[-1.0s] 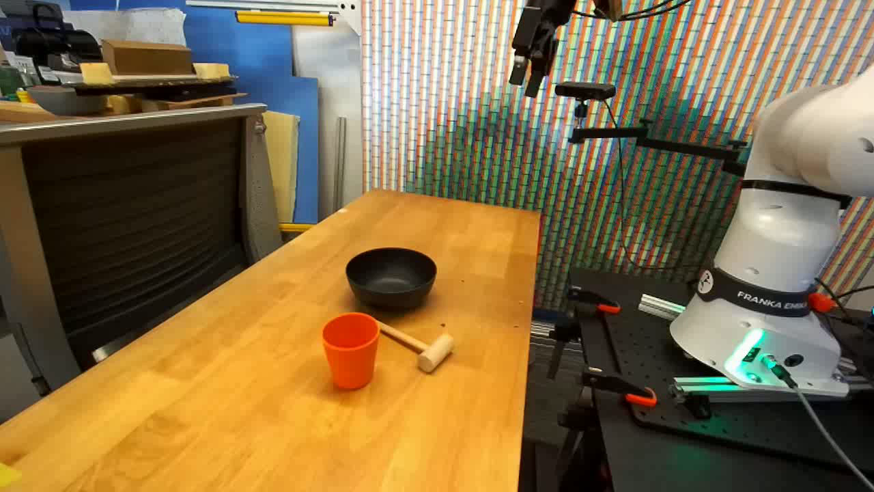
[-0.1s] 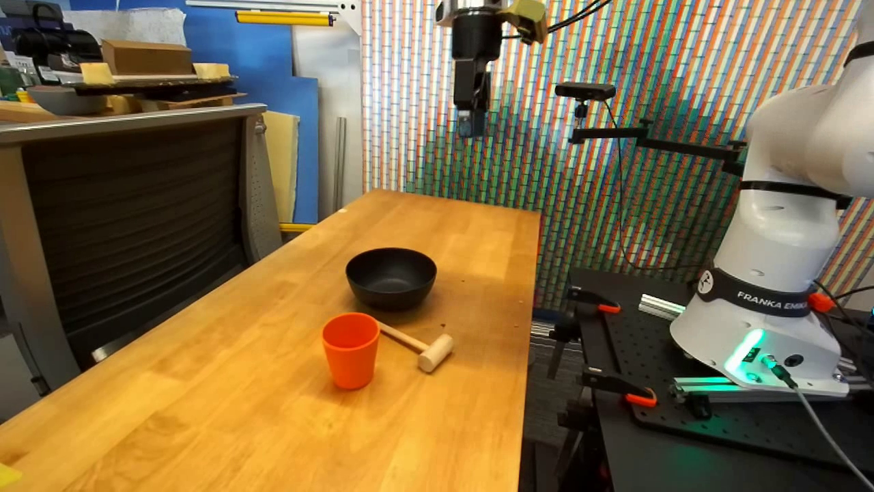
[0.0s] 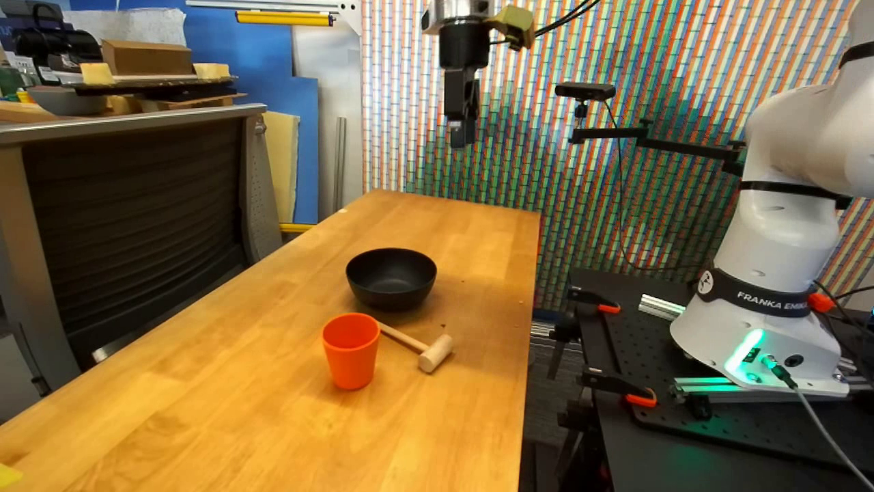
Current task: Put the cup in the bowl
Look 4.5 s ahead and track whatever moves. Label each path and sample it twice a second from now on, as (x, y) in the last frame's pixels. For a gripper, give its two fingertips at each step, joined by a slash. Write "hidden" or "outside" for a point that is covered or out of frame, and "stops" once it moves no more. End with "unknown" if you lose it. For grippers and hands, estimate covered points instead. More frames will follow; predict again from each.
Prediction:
orange plastic cup: (351, 350) (351, 350) (351, 350) (349, 348) (345, 323) (337, 264) (344, 224) (388, 238) (394, 259) (391, 269)
gripper: (469, 144)/(459, 148) (399, 210)/(396, 230) (352, 274)/(353, 300) (345, 300)/(348, 319) (353, 312)/(355, 317) (344, 288)/(344, 289) (355, 182)/(354, 183) (405, 208)/(405, 209) (404, 239)/(404, 240) (398, 226)/(393, 236)

